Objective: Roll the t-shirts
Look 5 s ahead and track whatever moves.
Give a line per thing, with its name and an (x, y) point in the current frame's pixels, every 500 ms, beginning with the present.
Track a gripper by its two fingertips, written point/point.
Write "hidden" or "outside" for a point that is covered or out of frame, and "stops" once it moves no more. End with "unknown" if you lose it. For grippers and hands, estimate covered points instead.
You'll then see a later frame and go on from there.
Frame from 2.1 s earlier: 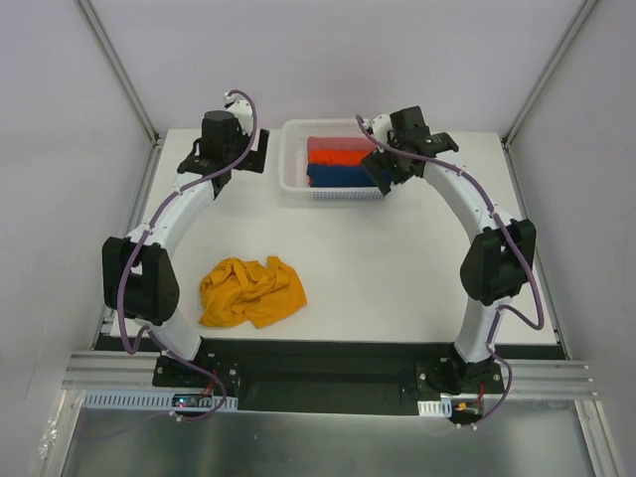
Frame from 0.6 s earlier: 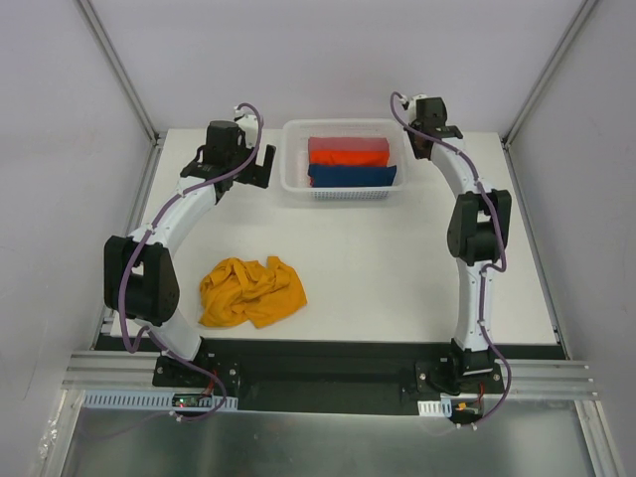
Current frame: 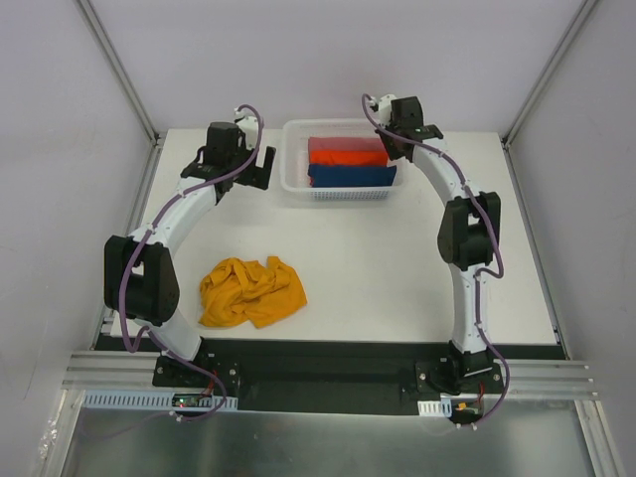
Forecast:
white basket of rolled shirts: (344, 160) (373, 160) (429, 160) (479, 162) (485, 163) stops
yellow t-shirt: (251, 292) (251, 292) (251, 292) (251, 292) (251, 292) (251, 292) (258, 246) (255, 186) (253, 219) (271, 254) (309, 254)
robot's left gripper: (236, 166)/(268, 176) (236, 171)/(268, 182) (236, 173)/(268, 184) (233, 187)/(263, 200) (230, 227)/(252, 247) (224, 275)/(226, 278) (237, 183)/(238, 184) (211, 106)/(213, 107) (209, 115)/(211, 116) (324, 147)/(325, 148) (277, 185)/(298, 206)
robot's right gripper: (394, 151)/(394, 151) (420, 161)/(420, 161) (481, 164)/(481, 164) (527, 169)/(527, 169) (474, 149)/(506, 136) (402, 196)/(429, 174) (391, 176)/(411, 160) (370, 191)/(391, 173) (379, 197)/(402, 177) (397, 191)/(423, 186) (401, 206)/(425, 202)

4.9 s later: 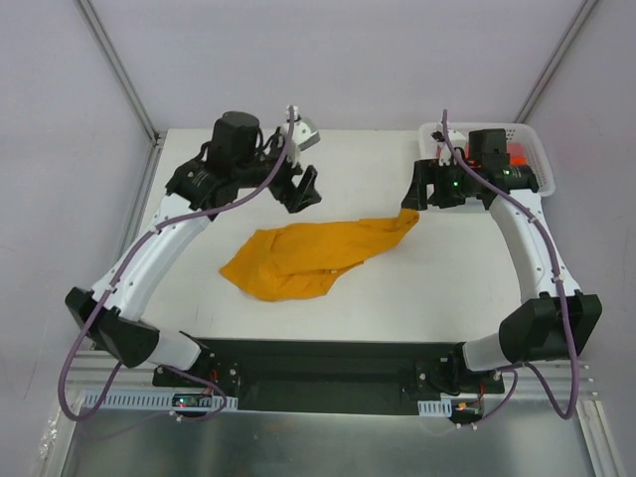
yellow t-shirt: (309, 254) (311, 253) (311, 253) (315, 242) (336, 197) (366, 257) (364, 275) (365, 270) (362, 228) (290, 195) (342, 249)
robot's left gripper: (302, 169)/(320, 194) (248, 215)/(268, 223) (266, 226)/(272, 227) (255, 201)/(256, 201) (238, 202)/(251, 210) (243, 190)/(258, 196) (302, 206)/(314, 211) (332, 242)/(338, 245) (292, 179)/(293, 179) (280, 227)/(289, 237) (275, 167)/(292, 174)
robot's right gripper: (402, 205)/(427, 201) (386, 220)/(408, 213) (394, 227)/(412, 220) (381, 171)/(381, 171) (339, 135)/(339, 135) (406, 199)/(406, 199) (438, 251)/(438, 251) (440, 253)/(440, 253) (419, 145)/(419, 145) (407, 198)/(407, 198) (408, 243)/(408, 243)

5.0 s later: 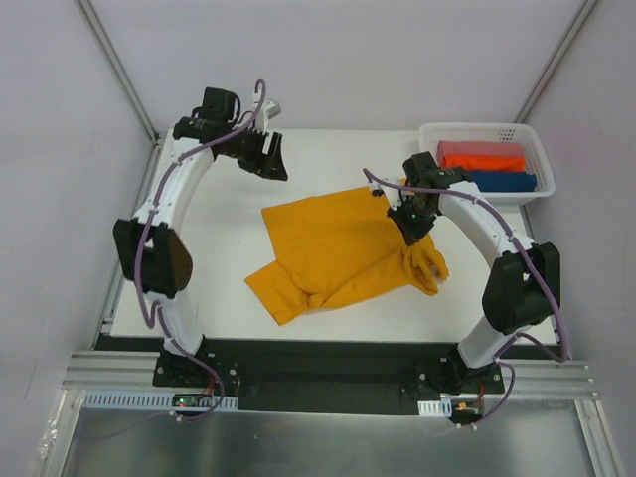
yellow t-shirt: (342, 249) (344, 248) (340, 249) (321, 255) (321, 253) (319, 258) (304, 280) stops
robot's left gripper: (272, 171)/(288, 178) (289, 226)/(291, 226) (274, 248)/(278, 248) (245, 284)/(249, 284) (283, 190)/(284, 190) (288, 239)/(290, 239) (257, 258)/(271, 256) (246, 207)/(257, 205) (257, 200)/(268, 200) (268, 204)/(275, 204) (260, 201)/(268, 202)
robot's right gripper: (408, 243)/(408, 243) (416, 238)/(416, 238) (388, 217)/(388, 217) (366, 214)/(366, 214) (386, 217)/(386, 217) (391, 211)/(391, 211) (381, 221)/(390, 213) (383, 225)/(396, 213) stops

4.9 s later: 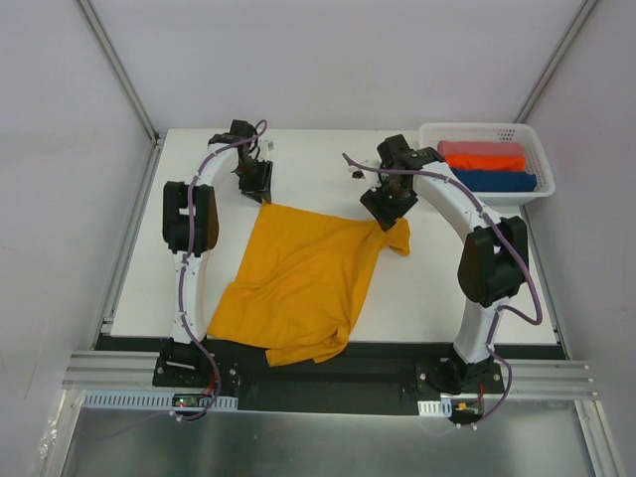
yellow t-shirt: (302, 279) (301, 277) (290, 273) (281, 272) (285, 259) (307, 193) (317, 213) (317, 217) stops
robot's left gripper: (261, 201)/(269, 202) (262, 201)/(263, 201) (229, 179)/(230, 179) (229, 193)/(231, 193) (226, 171)/(227, 172) (211, 122)/(213, 123) (225, 249)/(226, 250) (221, 255)/(222, 255) (210, 263)/(211, 264) stops
robot's right gripper: (384, 230)/(397, 217) (383, 231)/(395, 218) (390, 221)/(406, 205) (371, 216)/(385, 201) (382, 206)/(382, 206) (422, 131)/(422, 131) (397, 247)/(417, 222) (406, 245)/(414, 226) (414, 261)/(411, 243) (414, 273)/(410, 259) (410, 275)/(406, 262)

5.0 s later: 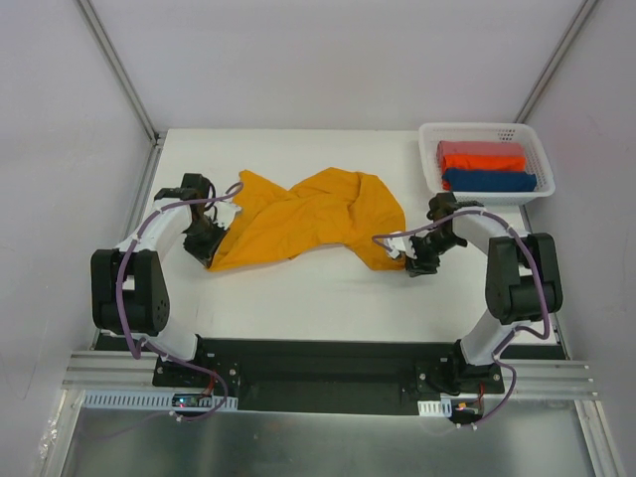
yellow t-shirt: (312, 219) (312, 219) (303, 207) (319, 202) (306, 174) (291, 176) (315, 180) (307, 237) (315, 274) (317, 271) (310, 248)
robot's left gripper: (208, 265)/(209, 265) (209, 265)/(210, 266) (214, 206)/(215, 206) (202, 164)/(204, 165) (159, 103)/(161, 104) (136, 95)/(138, 96) (54, 106)/(58, 107) (92, 110)/(95, 110) (213, 196)/(214, 196) (217, 186)/(218, 186) (198, 164)/(199, 164)
robot's right gripper: (410, 275)/(406, 262) (405, 264)/(404, 263) (416, 185)/(416, 185) (438, 128)/(438, 128) (461, 74)/(461, 74) (448, 70)/(448, 70) (569, 81)/(569, 81) (527, 85)/(527, 85) (404, 172)/(404, 172) (388, 147)/(388, 147) (385, 134)/(385, 134)

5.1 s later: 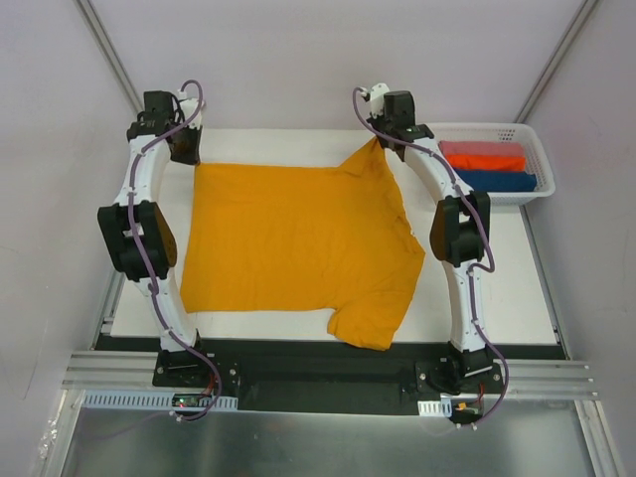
yellow t-shirt: (307, 241) (303, 216) (299, 187) (285, 200) (286, 218) (289, 238) (292, 253) (305, 229) (274, 198) (267, 231) (279, 287)
robot's left gripper: (197, 161)/(198, 161) (178, 123)/(180, 124) (135, 117)/(137, 118) (29, 109)/(33, 110) (131, 110)/(133, 111) (193, 185)/(195, 185) (184, 169)/(185, 170) (195, 153)/(196, 154) (124, 127)/(126, 127) (44, 174)/(47, 174) (34, 151)/(38, 152)
robot's right gripper: (385, 134)/(385, 134) (416, 95)/(416, 95) (438, 105)/(438, 105) (534, 95)/(534, 95) (434, 115)/(434, 115) (401, 159)/(401, 159) (375, 158)/(375, 158) (397, 123)/(397, 123) (444, 108)/(444, 108) (520, 161)/(520, 161) (539, 177)/(539, 177)

